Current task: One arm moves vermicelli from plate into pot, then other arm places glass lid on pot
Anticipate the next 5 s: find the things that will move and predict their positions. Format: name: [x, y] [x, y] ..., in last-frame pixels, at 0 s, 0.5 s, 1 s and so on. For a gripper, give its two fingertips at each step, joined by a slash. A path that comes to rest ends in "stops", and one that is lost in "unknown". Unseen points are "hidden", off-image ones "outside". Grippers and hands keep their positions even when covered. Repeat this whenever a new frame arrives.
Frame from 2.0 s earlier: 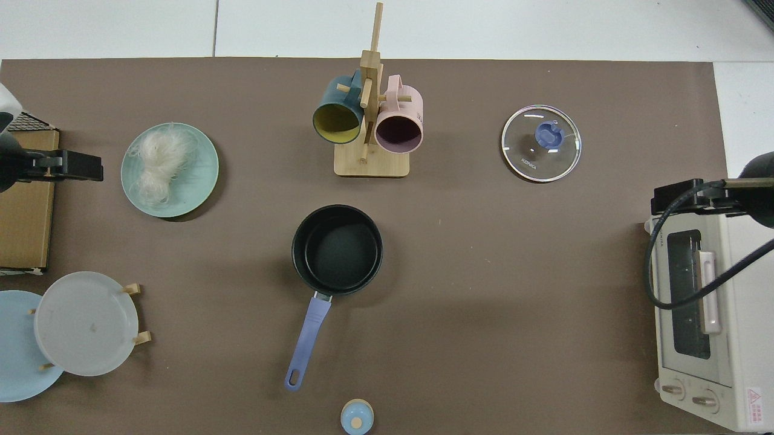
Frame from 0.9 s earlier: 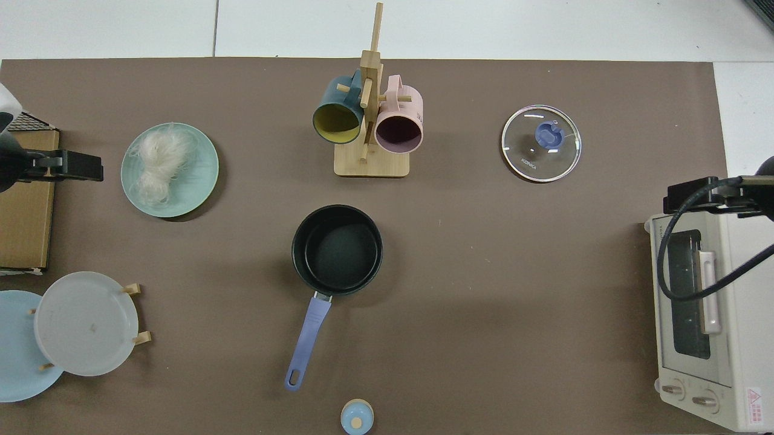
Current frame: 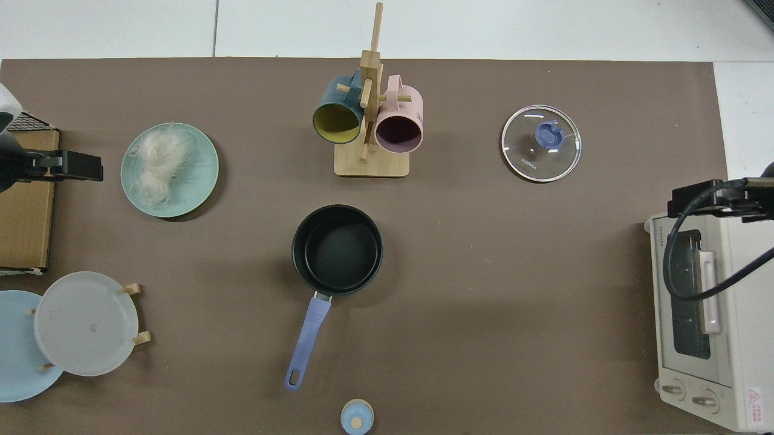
robot's right gripper: [745, 216]/[676, 211] [742, 207]/[672, 202] [687, 138]/[626, 135] [645, 110]/[591, 108] [625, 109]/[575, 107] [609, 112]/[562, 110] [605, 108]/[559, 107] [604, 104]/[557, 103] [603, 110]/[557, 108] [597, 117]/[552, 116] [593, 118]/[548, 116]

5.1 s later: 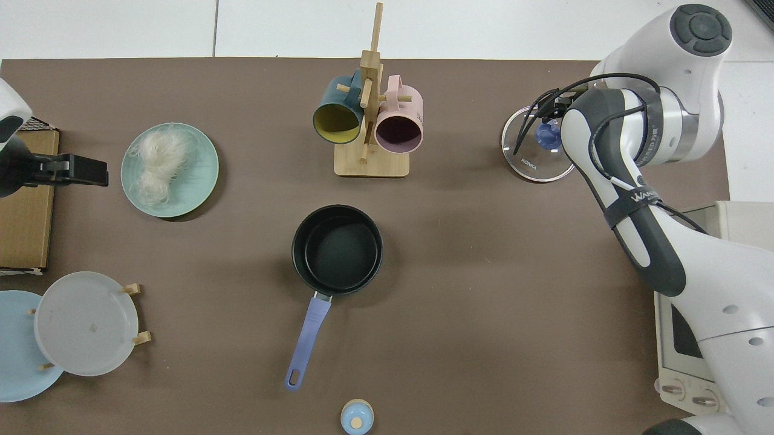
white vermicelli bundle: [161, 164] [161, 164] [161, 164] [161, 164] [160, 164] [158, 163] [263, 218] [330, 251] [340, 250] stops
glass lid with blue knob: [541, 144] [541, 144] [541, 144] [541, 144] [541, 144] [543, 144] [562, 132] [596, 153] [615, 178] [585, 203] [512, 222]
robot's left gripper: [104, 179]/[38, 181] [156, 147]/[104, 148] [179, 151]/[134, 150] [189, 157]/[146, 156] [178, 159]/[157, 157] [190, 164]/[166, 163] [289, 203]/[265, 206] [353, 235]/[332, 240] [351, 227]/[310, 235] [251, 191]/[202, 193] [174, 169]/[122, 166]
robot's right gripper: [592, 119]/[548, 118] [588, 131]/[544, 130] [584, 131]/[541, 130] [578, 136]/[536, 135] [569, 140]/[536, 140] [566, 140]/[538, 140] [581, 126]/[551, 125] [627, 151]/[592, 149] [656, 186]/[616, 185] [603, 206]/[563, 203] [477, 233]/[438, 230]

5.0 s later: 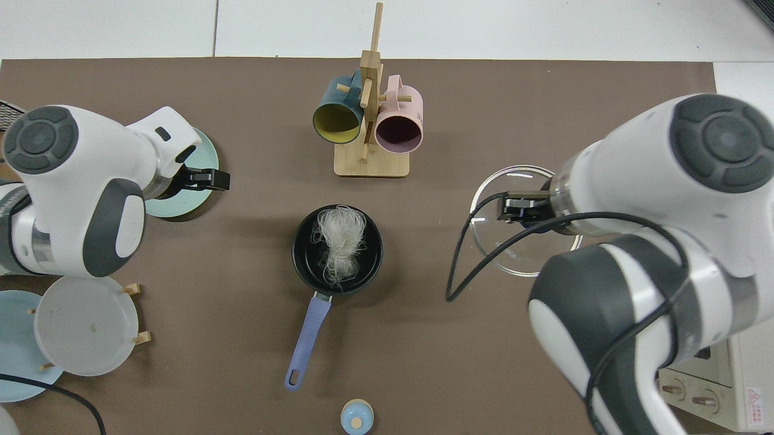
glass lid with blue knob: [526, 221] [379, 227] [343, 217] [335, 227] [337, 233] [340, 238] hidden hidden hidden hidden hidden
robot's left gripper: [180, 170]/[129, 167] [136, 158]/[75, 154] [129, 165]/[64, 164] [132, 171]/[67, 170] [129, 171]/[63, 171] [122, 171]/[56, 171] stops
robot's right gripper: [485, 233]/[445, 230] [403, 222]/[366, 221] [357, 223]/[323, 224] [353, 230]/[319, 231] [354, 238]/[320, 239] [355, 244]/[322, 245] stops

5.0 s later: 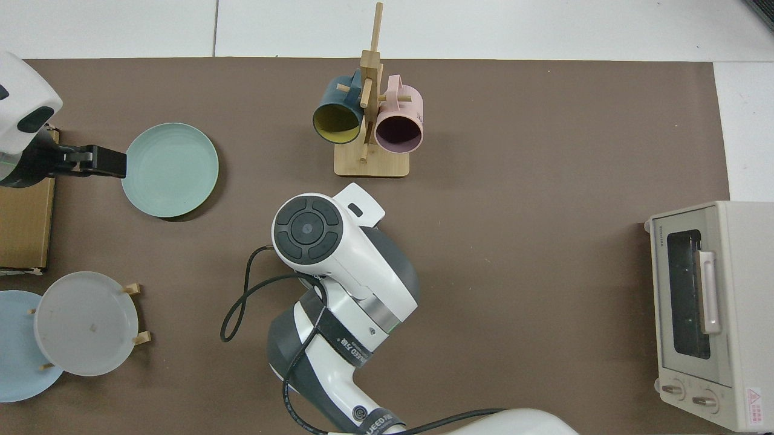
robot's right gripper: [355, 250]/[321, 251] [362, 246]/[313, 246] [450, 214]/[393, 204] [587, 191]/[526, 182] [695, 193]/[629, 182] [696, 196]/[629, 187] [699, 192]/[631, 183] [697, 193]/[630, 183] [695, 205]/[627, 197] [701, 201]/[634, 200] [702, 201]/[634, 200]

